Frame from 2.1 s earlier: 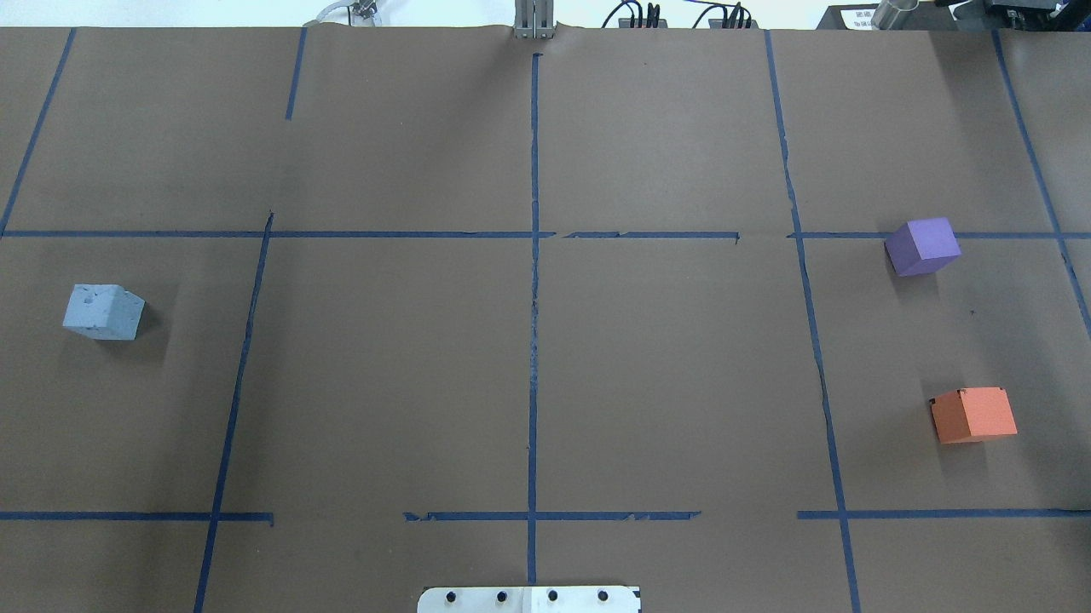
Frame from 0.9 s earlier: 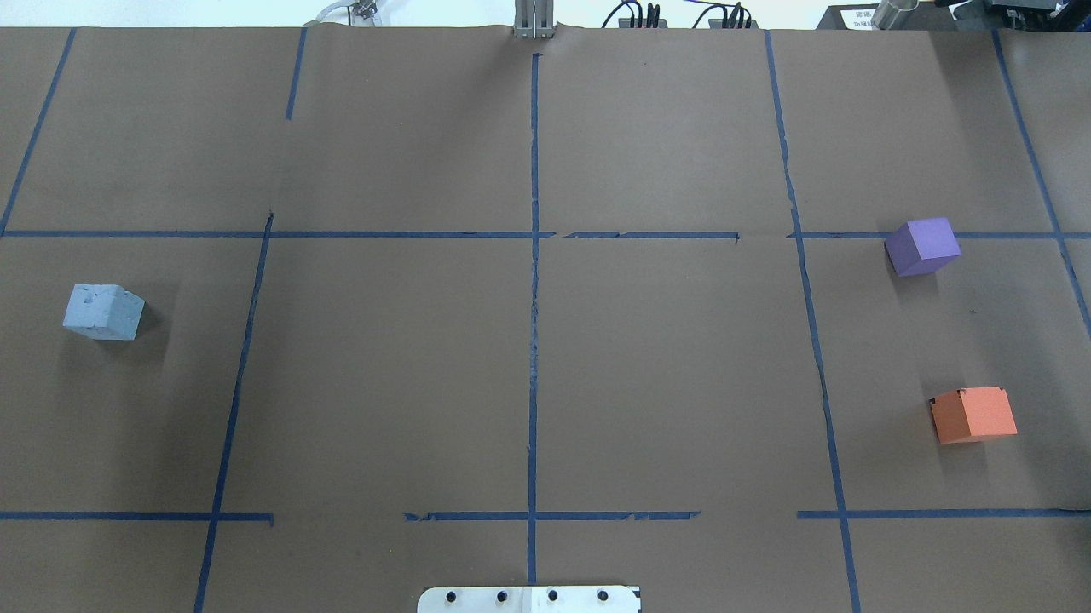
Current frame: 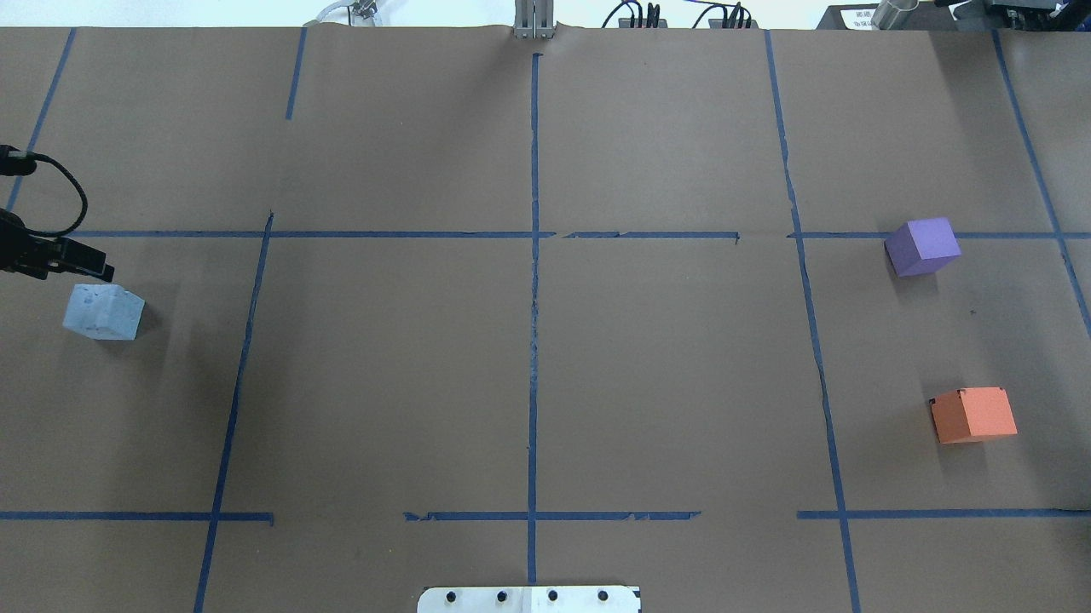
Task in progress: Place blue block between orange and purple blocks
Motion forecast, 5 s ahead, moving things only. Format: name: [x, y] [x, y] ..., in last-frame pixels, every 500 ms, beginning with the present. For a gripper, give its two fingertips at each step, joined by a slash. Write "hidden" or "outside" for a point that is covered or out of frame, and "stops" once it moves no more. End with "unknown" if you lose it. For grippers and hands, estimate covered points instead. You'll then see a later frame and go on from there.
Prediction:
light blue block: [104, 312] [104, 312] [104, 312] [239, 307] [374, 303] [495, 304] [527, 327] stops
robot's left gripper: [45, 271]/[106, 273] [72, 300]/[132, 302] [85, 312]/[137, 315] [135, 269]/[176, 271] [330, 278]/[373, 279] [480, 305]/[520, 302] [506, 333]/[552, 330] [490, 291]/[553, 285] [360, 223]/[433, 225] [129, 214]/[207, 230] outside
robot's right gripper: outside outside outside outside outside outside outside outside outside outside [961, 240]/[1021, 237]

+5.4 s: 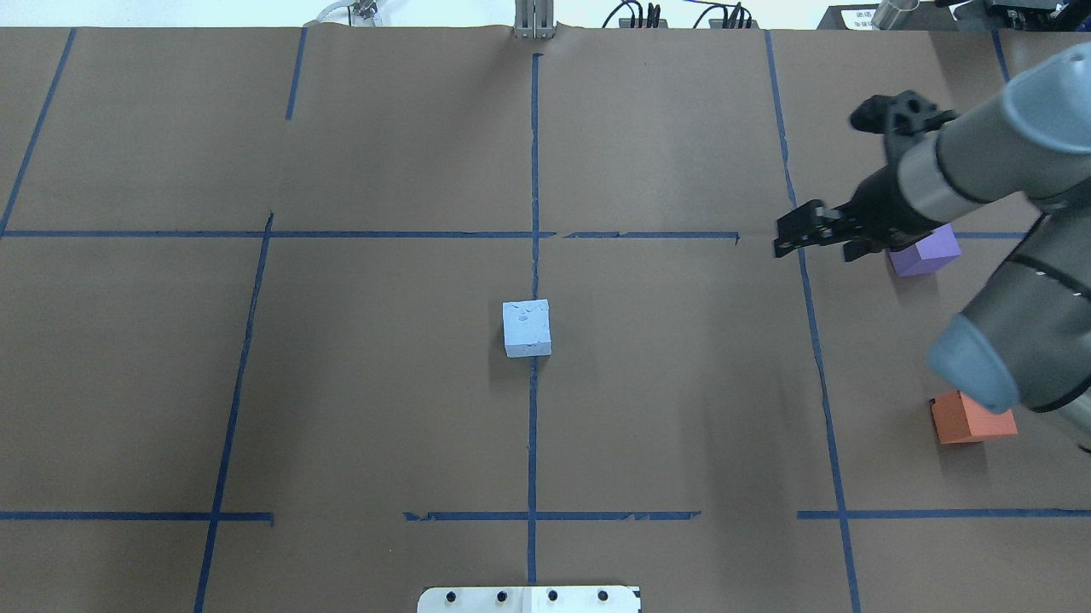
light blue block: [527, 327] [527, 327] [527, 327] [527, 327] [528, 327] [530, 326] [574, 295] [683, 273] [830, 287] [928, 305] [938, 318]
robot's right gripper: [781, 250]/[845, 253] [599, 285]/[667, 289] [503, 288]/[570, 291] [496, 311]/[561, 312] [499, 320]/[561, 320] [509, 324]/[552, 324] [532, 288]/[572, 289] [673, 255]/[713, 253] [833, 270]/[875, 266] [905, 304]/[945, 302] [915, 314]/[955, 312]

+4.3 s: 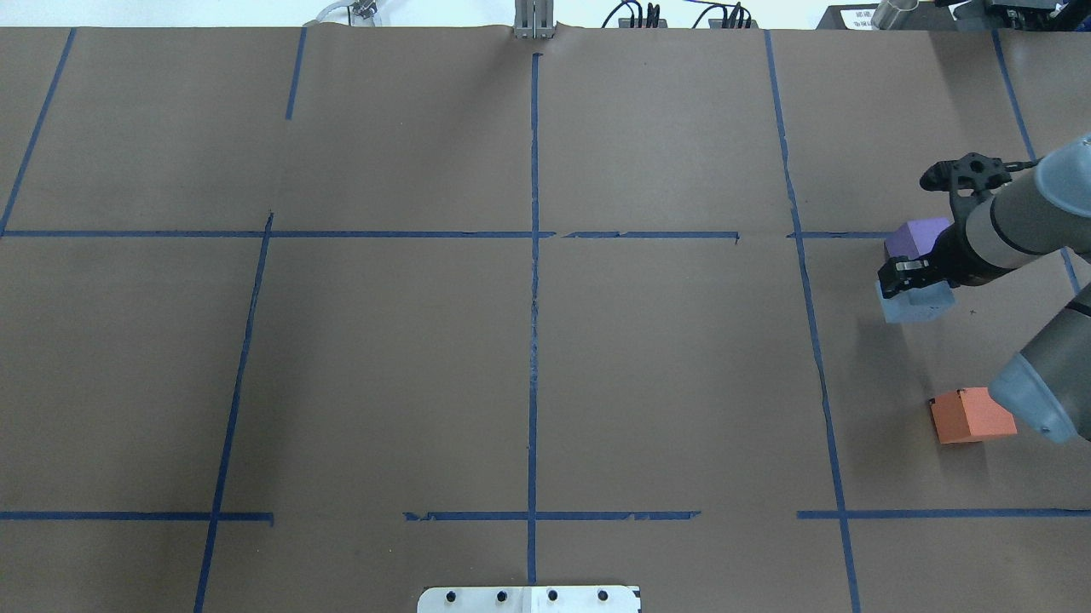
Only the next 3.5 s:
light blue block: [914, 295] [942, 316] [934, 322] stops
robot's right gripper: [884, 291]/[925, 288] [915, 312]/[955, 310] [909, 313]/[956, 310] [930, 287]/[993, 284] [1069, 268]/outside outside outside outside

